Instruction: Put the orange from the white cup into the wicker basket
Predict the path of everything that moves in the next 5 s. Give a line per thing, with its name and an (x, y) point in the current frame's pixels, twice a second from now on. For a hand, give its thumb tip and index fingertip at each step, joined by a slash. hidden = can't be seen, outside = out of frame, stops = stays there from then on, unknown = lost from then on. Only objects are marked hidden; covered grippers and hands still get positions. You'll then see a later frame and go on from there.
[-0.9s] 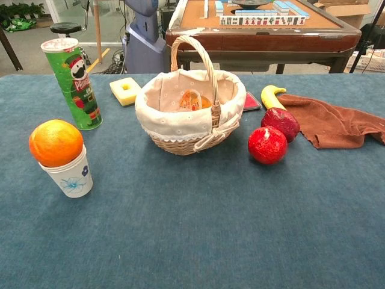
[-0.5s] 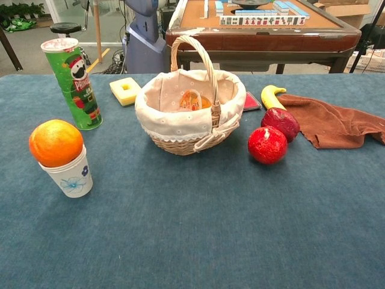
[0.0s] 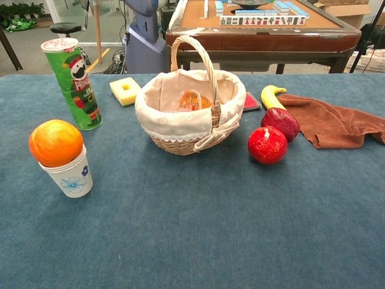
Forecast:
orange: (56, 144) (56, 144) (56, 144) (56, 139) (56, 116) (75, 91) (131, 80) (160, 86) (165, 92) (175, 100) (175, 100)
left robot hand: outside (0, 151)/(45, 81) (36, 162)/(82, 94) (47, 164)/(86, 108) (51, 138)/(79, 89) (74, 113)/(95, 65) (130, 104)/(151, 54) (157, 108)/(178, 62) (153, 104)/(174, 55) (107, 101)/(127, 47) (20, 118)/(41, 63)

